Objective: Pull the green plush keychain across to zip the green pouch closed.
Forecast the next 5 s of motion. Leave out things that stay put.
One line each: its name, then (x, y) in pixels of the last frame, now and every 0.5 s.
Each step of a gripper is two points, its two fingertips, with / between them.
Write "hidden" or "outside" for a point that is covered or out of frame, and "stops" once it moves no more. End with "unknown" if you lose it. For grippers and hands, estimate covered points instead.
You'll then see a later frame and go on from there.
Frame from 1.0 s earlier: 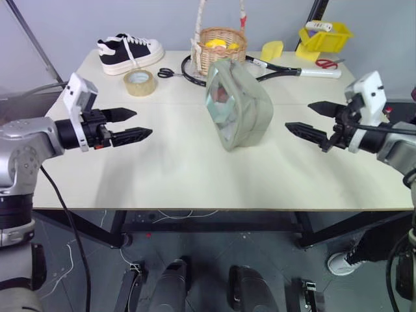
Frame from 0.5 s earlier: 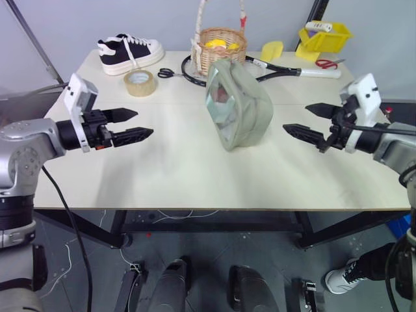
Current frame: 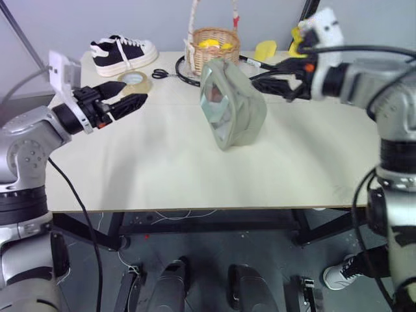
green zippered pouch: (233, 103) (232, 103) (217, 102) (206, 120) (214, 143) (217, 147) stops
green plush keychain: hidden hidden hidden (145, 102) (157, 132) (161, 132) (162, 132) (161, 131) (161, 127) stops
left gripper: (148, 96)/(127, 84) (155, 96)/(135, 81) (157, 97)/(137, 82) (161, 99)/(139, 83) (165, 102)/(144, 85) (165, 109)/(147, 90) (160, 124)/(146, 103) (159, 144)/(150, 123) (158, 140)/(155, 132) (161, 141)/(159, 132) (159, 142)/(158, 135)
right gripper: (251, 83)/(268, 68) (206, 95)/(221, 75) (211, 94)/(223, 78) (224, 118)/(233, 104) (233, 141)/(240, 128) (248, 147)/(254, 126) (265, 148)/(269, 121) (266, 145)/(270, 135) (265, 146)/(269, 139) (267, 147)/(271, 140) (266, 150)/(270, 142)

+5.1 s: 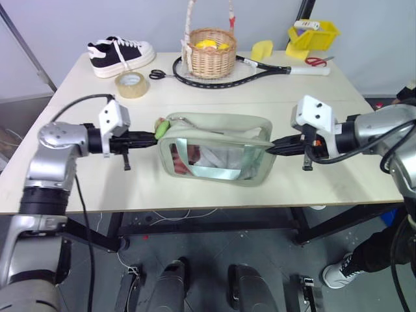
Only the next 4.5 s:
green plush keychain: (161, 129) (188, 112) (209, 120) (209, 121) (210, 122) (214, 120) (237, 117) (291, 134) (291, 170) (285, 173)
left gripper: (158, 142)/(157, 136) (188, 123)/(187, 117) (191, 137)/(186, 117) (169, 146)/(166, 139) (172, 145)/(169, 140) (174, 145)/(170, 140) (173, 145)/(170, 139) (171, 146)/(167, 140) (172, 149)/(168, 144) (174, 151)/(169, 146)
right gripper: (265, 151)/(270, 143) (265, 150)/(268, 142) (264, 148)/(268, 140) (264, 148)/(268, 140) (249, 145)/(254, 121) (207, 128)/(213, 110) (235, 119)/(238, 113) (289, 134)/(292, 128) (287, 171)/(290, 165) (279, 173)/(282, 167)

